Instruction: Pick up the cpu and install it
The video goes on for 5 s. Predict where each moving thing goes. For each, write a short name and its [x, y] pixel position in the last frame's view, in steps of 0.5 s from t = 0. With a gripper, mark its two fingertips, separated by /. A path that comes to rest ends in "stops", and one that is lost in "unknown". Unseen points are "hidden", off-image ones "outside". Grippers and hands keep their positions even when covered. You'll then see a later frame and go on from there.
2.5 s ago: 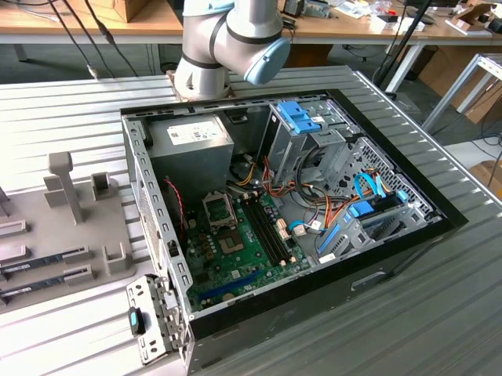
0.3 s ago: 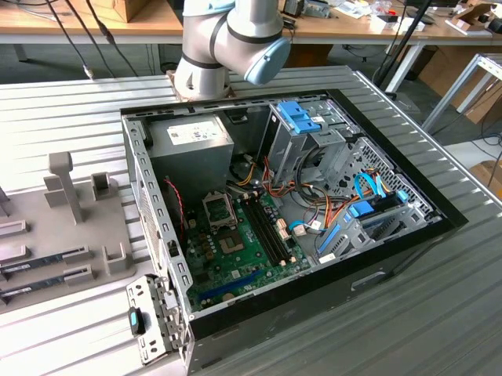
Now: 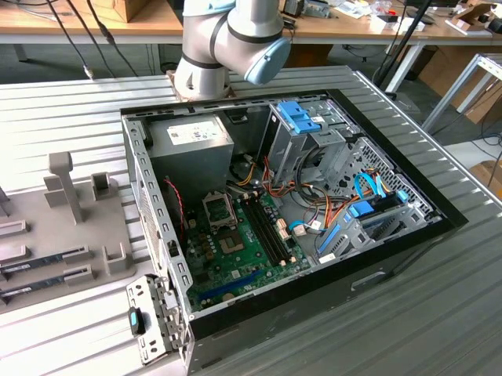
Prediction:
silver square CPU chip: hidden hidden hidden hidden hidden hidden hidden hidden [5, 130] [9, 130] [17, 129]
gripper: outside outside outside outside outside outside [6, 136]/outside [14, 135]/outside [22, 134]/outside [30, 133]/outside [38, 132]/outside

